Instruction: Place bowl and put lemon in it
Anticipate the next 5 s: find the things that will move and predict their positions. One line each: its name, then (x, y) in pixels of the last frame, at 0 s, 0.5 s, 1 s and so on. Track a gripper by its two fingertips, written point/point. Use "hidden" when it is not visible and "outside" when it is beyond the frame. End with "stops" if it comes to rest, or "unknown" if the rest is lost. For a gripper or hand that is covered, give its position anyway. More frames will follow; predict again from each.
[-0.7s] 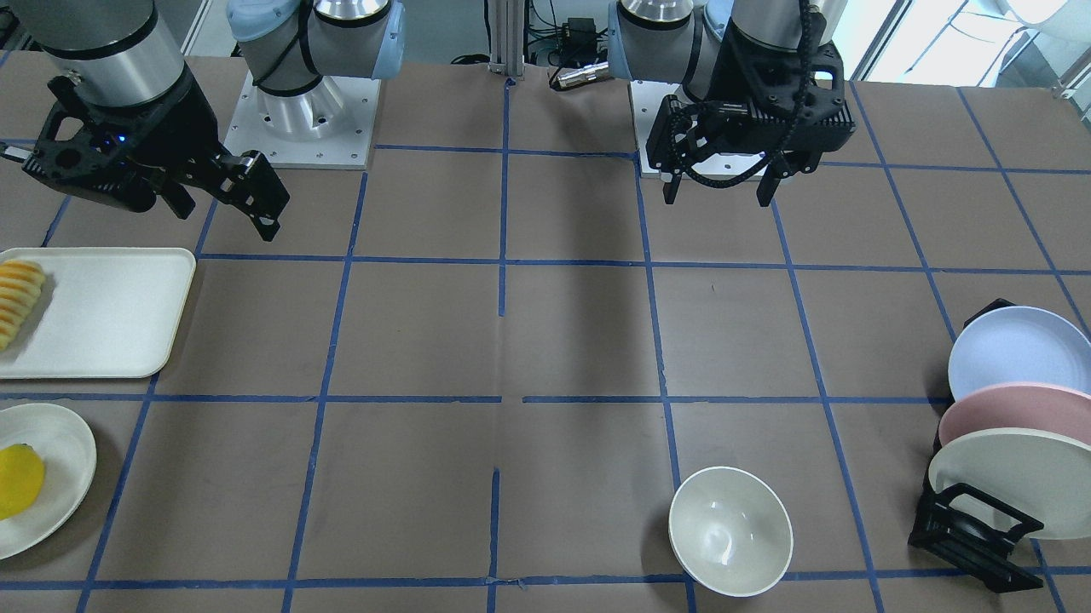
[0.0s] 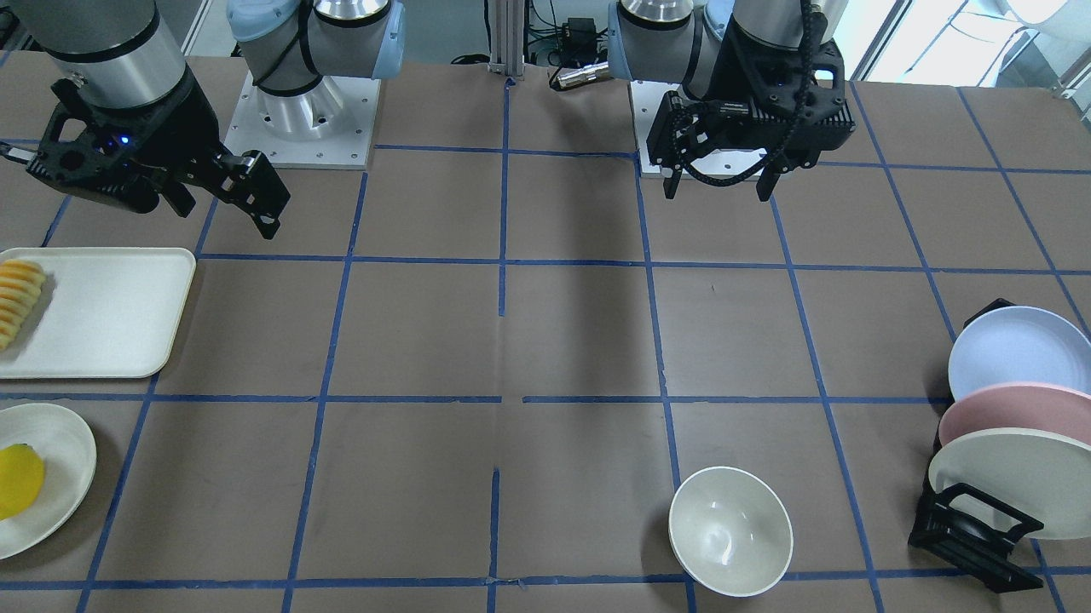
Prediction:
white bowl: (730, 531) (730, 531) (730, 531) (730, 531) (730, 531) (730, 531) (730, 531) (730, 531) (730, 531) (718, 502) (636, 454)
yellow lemon: (12, 480) (12, 480) (12, 480) (12, 480) (12, 480) (12, 480) (12, 480) (12, 480) (12, 480) (5, 456) (63, 417)
robot's left gripper: (755, 198)/(671, 196) (755, 198)/(670, 196) (755, 198)/(670, 195) (759, 206)/(675, 204) (799, 290)/(718, 293) (809, 422)/(734, 426) (824, 489)/(755, 491) (811, 512)/(752, 514) (778, 518)/(770, 518) (774, 507)/(774, 507) (720, 444)/(720, 444)
robot's right gripper: (271, 235)/(194, 214) (262, 249)/(186, 228) (184, 295)/(111, 272) (63, 359)/outside (23, 413)/outside (31, 451)/outside (36, 461)/outside (35, 477)/outside (37, 475)/outside (30, 452)/outside (62, 391)/(9, 387)

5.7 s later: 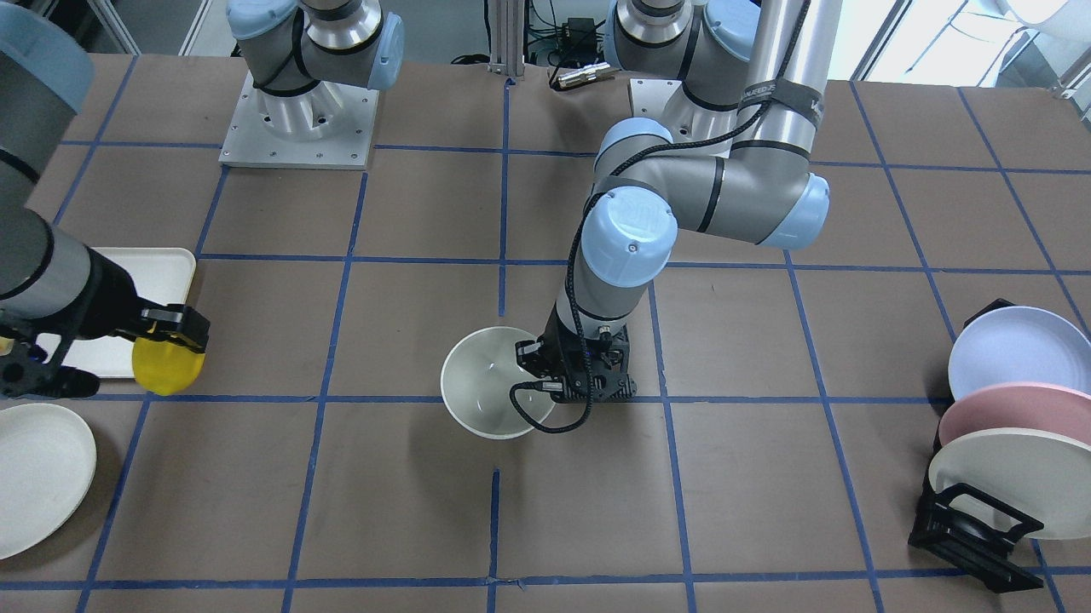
yellow lemon: (167, 361) (250, 363) (334, 365) (417, 368) (462, 371) (493, 373) stops
robot's left gripper: (558, 387)/(558, 387) (544, 375)/(544, 375) (563, 369)/(543, 370) (634, 281)/(566, 282) (695, 190)/(620, 189) (748, 176)/(670, 173) (756, 176)/(677, 174) stops
robot's right gripper: (199, 345)/(146, 338) (287, 347)/(234, 337) (380, 364)/(329, 353) (449, 355)/(399, 347) (504, 355)/(457, 347) (513, 361)/(469, 355) (516, 371)/(473, 365) (518, 376)/(473, 370) (524, 372)/(462, 364) (466, 345)/(398, 334) (348, 277)/(271, 268)

